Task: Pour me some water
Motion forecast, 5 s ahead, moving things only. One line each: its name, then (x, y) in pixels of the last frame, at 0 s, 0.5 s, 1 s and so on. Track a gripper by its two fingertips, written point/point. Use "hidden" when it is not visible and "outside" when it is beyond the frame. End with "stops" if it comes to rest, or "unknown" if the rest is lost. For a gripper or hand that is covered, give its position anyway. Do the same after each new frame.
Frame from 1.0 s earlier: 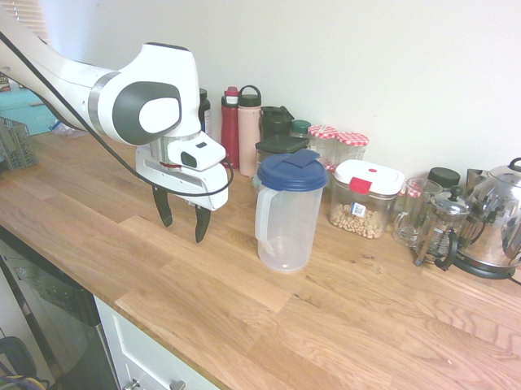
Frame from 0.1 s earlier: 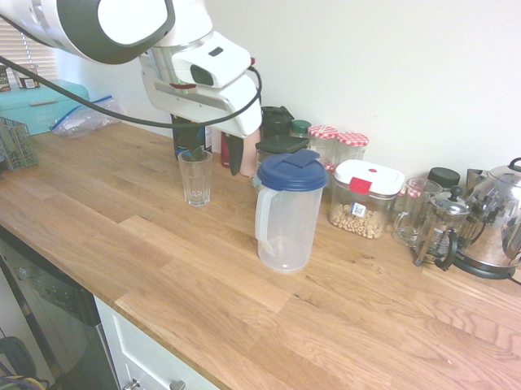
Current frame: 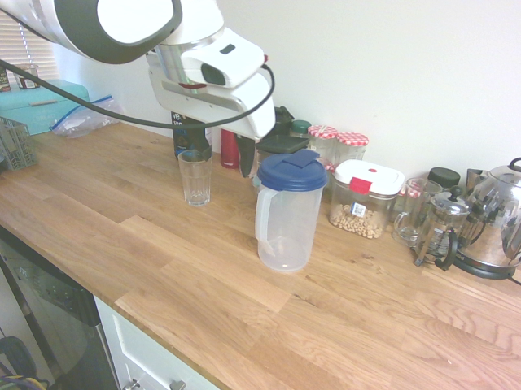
clear plastic pitcher with blue lid: (289, 210) (289, 210) (289, 210) (289, 210) (288, 210) (277, 193) (259, 163) (234, 143) (210, 149) (214, 155) (220, 161)
gripper: (244, 168)/(210, 155) (283, 189)/(243, 174) (288, 206)/(251, 191) (286, 206)/(250, 193) (279, 205)/(257, 197) (272, 203)/(265, 201) (259, 157)/(253, 156) (230, 114)/(224, 114) (207, 114)/(202, 115) (224, 115)/(220, 117) (227, 120)/(223, 123)

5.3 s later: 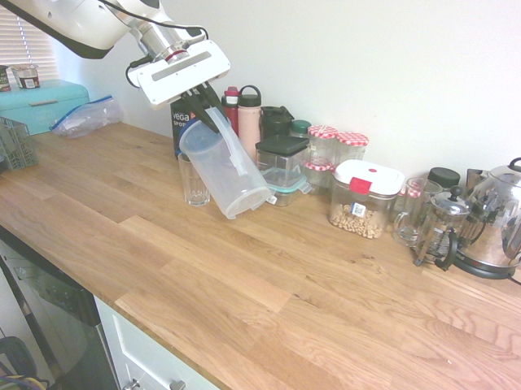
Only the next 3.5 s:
clear plastic pitcher with blue lid: (224, 166) (220, 155) (221, 150) (247, 174) (271, 197) (280, 205) (288, 212) (296, 219)
gripper: (224, 121)/(220, 123) (223, 114)/(219, 116) (233, 112)/(227, 113) (255, 153)/(249, 152) (275, 181)/(269, 180) (297, 191)/(292, 190) (283, 202)/(278, 200) (276, 212)/(271, 210)

